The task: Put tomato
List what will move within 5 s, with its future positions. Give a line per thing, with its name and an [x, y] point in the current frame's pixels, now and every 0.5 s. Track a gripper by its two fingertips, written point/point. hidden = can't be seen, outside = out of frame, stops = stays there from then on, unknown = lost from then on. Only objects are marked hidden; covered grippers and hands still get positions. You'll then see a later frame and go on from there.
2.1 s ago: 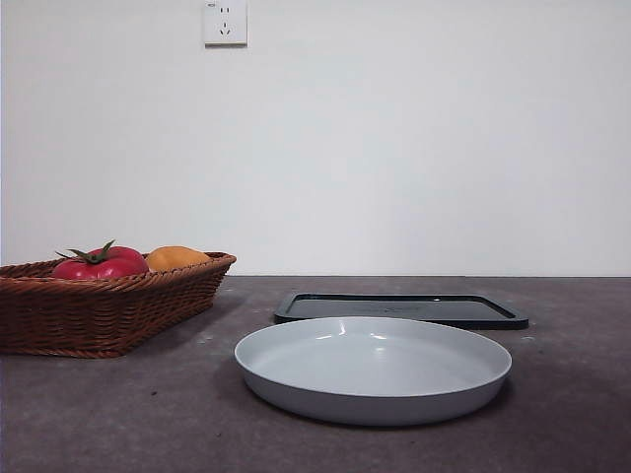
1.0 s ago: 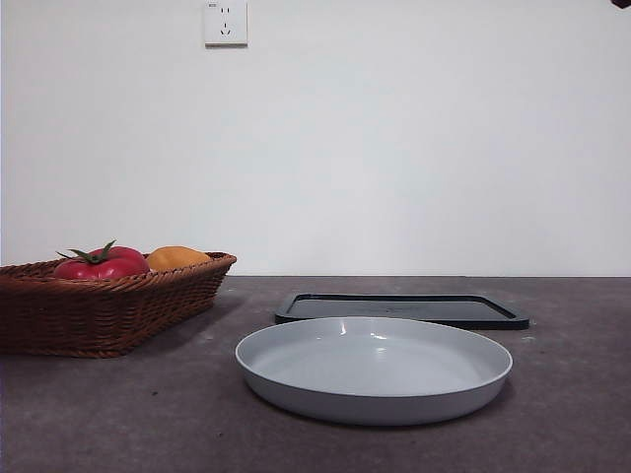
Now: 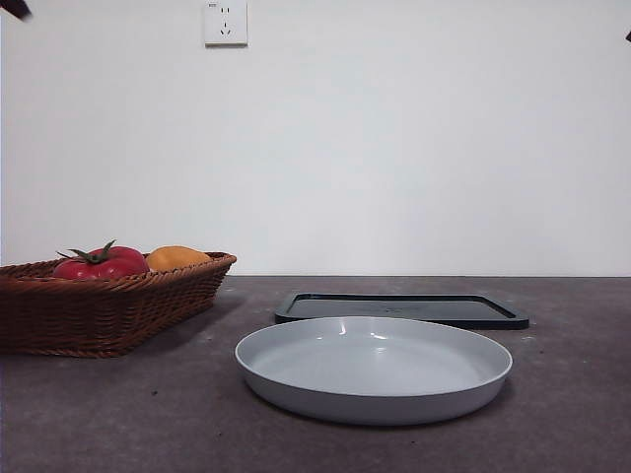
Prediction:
red tomato: [101, 285] [101, 285] [101, 285] [111, 233] [202, 173] [321, 235] [353, 318] [358, 333] stops
left gripper: [0, 33]/[30, 18] [45, 159]/[122, 144] [70, 237]/[151, 229] [79, 221]/[156, 221] [177, 154]/[244, 152] [294, 215]/[366, 206] [316, 298]/[400, 293] [245, 166]/[319, 133] [38, 61]/[86, 31] outside outside
right gripper: outside outside outside outside outside outside outside outside [567, 0]/[608, 47] [513, 0]/[567, 71] [378, 124]/[451, 174]

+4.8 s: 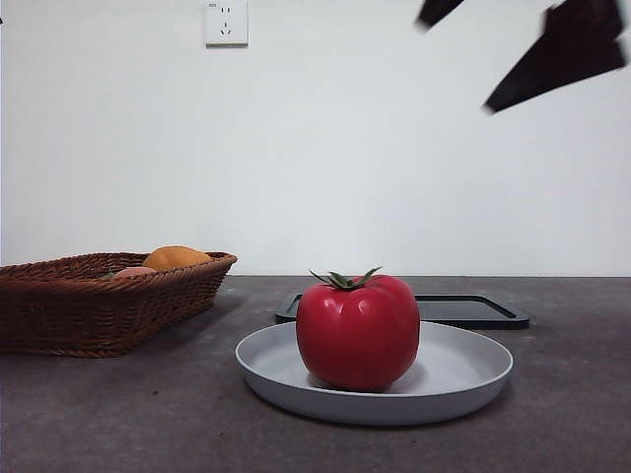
red tomato: [358, 333] [358, 333] [361, 333] [343, 242] [393, 201] [398, 265] [400, 285] stops
right gripper: [419, 27]/[486, 109] [328, 244]/[407, 253] [315, 339]/[397, 318] [303, 254]/[382, 239] [362, 206]/[426, 201] [370, 271]/[427, 265] [370, 269]/[431, 267] [373, 167]/[439, 179] [447, 25]/[502, 62] outside outside

